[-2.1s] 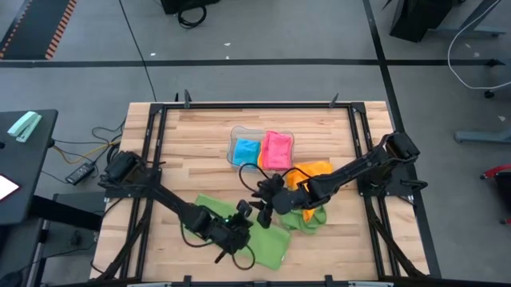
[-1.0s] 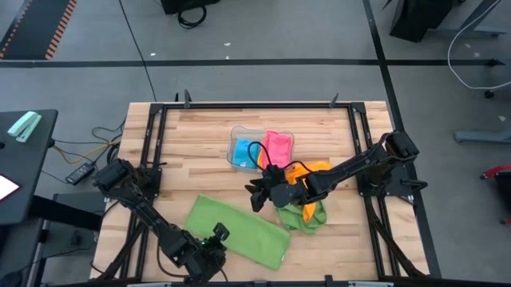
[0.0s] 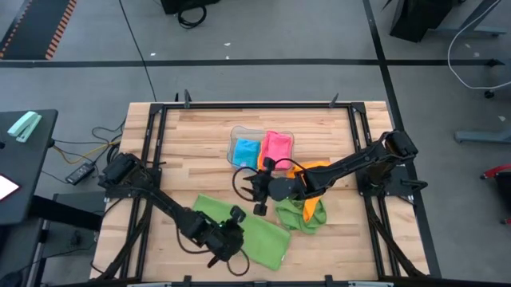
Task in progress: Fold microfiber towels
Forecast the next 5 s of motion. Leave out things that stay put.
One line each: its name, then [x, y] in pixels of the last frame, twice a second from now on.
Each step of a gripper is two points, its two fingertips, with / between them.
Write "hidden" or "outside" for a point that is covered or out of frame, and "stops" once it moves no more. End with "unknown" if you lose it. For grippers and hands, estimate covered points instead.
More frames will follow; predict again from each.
light green microfiber towel: [238, 231] [238, 231] [238, 231] [238, 231] [238, 231] [238, 231] [238, 231] [239, 231] [244, 232] [255, 236] [255, 236]
robot's left gripper: [243, 231]/[243, 232] [243, 251]/[242, 252] [243, 262]/[242, 267] [254, 238]/[254, 242] [257, 235]/[257, 239] stops
robot's right gripper: [242, 187]/[244, 178] [245, 203]/[245, 194] [267, 232]/[263, 222] [287, 252]/[279, 243] [290, 255]/[282, 246] [288, 262]/[281, 253] [284, 256]/[277, 249] [282, 252]/[276, 248] [287, 252]/[286, 251] [301, 250]/[301, 250] [298, 254]/[298, 254]

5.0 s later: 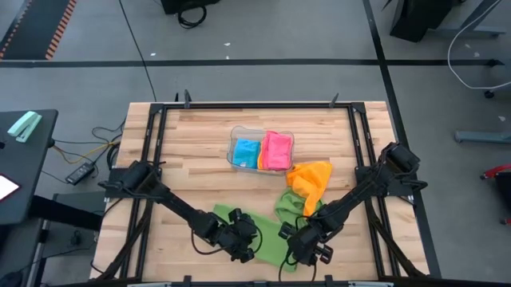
robot's left gripper: [255, 233]/[256, 236] [255, 231]/[255, 233] [254, 231]/[255, 233] [255, 231]/[255, 233] [255, 232]/[255, 233] [241, 233]/[242, 234] stops
robot's right gripper: [298, 254]/[298, 254] [286, 251]/[285, 251] [273, 249]/[272, 249] [265, 245]/[265, 245] [261, 243]/[261, 243] [263, 242]/[263, 242] [262, 244]/[259, 242] [256, 237]/[249, 232] [257, 236]/[251, 231] [254, 231]/[248, 226] [253, 230]/[248, 225]

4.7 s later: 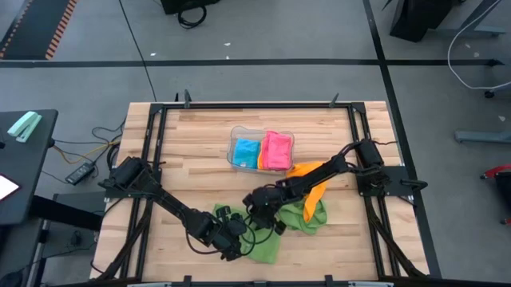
robot's right gripper: [254, 230]/[249, 225] [253, 230]/[247, 224] [260, 234]/[254, 228] [253, 227]/[249, 222] [257, 226]/[255, 220] [266, 229]/[266, 223] [282, 242]/[283, 236] [277, 248]/[274, 239] [281, 248]/[273, 238] [283, 247]/[273, 240] [280, 247]/[270, 242]

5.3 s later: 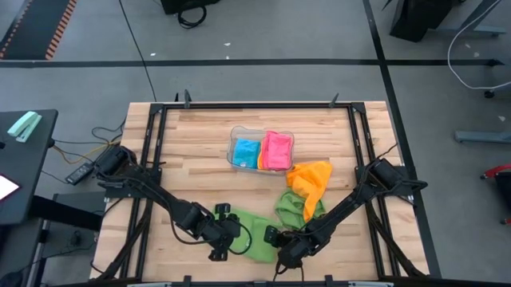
light green microfiber towel: [245, 234] [246, 234] [250, 234] [257, 237] [259, 238] [259, 238] [256, 237] [253, 236] stops
robot's right gripper: [278, 245]/[270, 242] [276, 246]/[273, 245] [278, 247]/[277, 246] [287, 250]/[285, 249] [292, 253]/[290, 252] [283, 249]/[281, 248] [272, 247]/[270, 246] [261, 242]/[259, 241] [254, 240]/[252, 239] [254, 239]/[250, 236] [252, 236]/[244, 230]

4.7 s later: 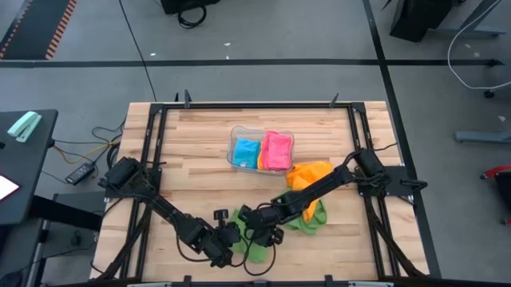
robot's left gripper: [236, 235]/[236, 236] [234, 239]/[234, 240] [236, 240]/[236, 241] [237, 239]/[237, 242] [238, 238]/[238, 241] [238, 241]/[238, 243] [236, 244]/[236, 247] [245, 239]/[245, 242] [248, 232]/[248, 233] [244, 244]/[244, 246] [243, 247]/[243, 249]
robot's right gripper: [253, 237]/[246, 232] [253, 238]/[245, 232] [255, 238]/[247, 231] [271, 233]/[263, 225] [258, 222]/[251, 214] [254, 218]/[247, 210] [262, 228]/[255, 219] [267, 239]/[260, 230] [274, 236]/[267, 228] [272, 242]/[266, 234] [269, 242]/[263, 234]

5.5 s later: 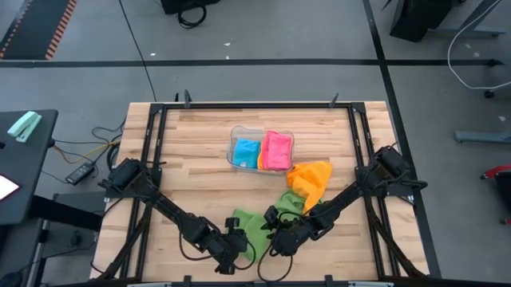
robot's left gripper: [245, 247]/[245, 249] [245, 247]/[245, 249] [246, 246]/[246, 248] [246, 246]/[246, 249] [249, 249]/[249, 251] [245, 235]/[245, 236] [240, 242]/[240, 243] [239, 242]/[239, 243] [239, 242]/[239, 243] [241, 244]/[241, 246] [248, 242]/[248, 243]
robot's right gripper: [267, 236]/[261, 228] [266, 234]/[260, 226] [266, 234]/[260, 226] [271, 235]/[265, 226] [273, 239]/[267, 230] [273, 247]/[266, 237] [270, 246]/[262, 239] [265, 243]/[257, 239] [263, 244]/[259, 242] [271, 248]/[269, 247] [277, 251]/[275, 250]

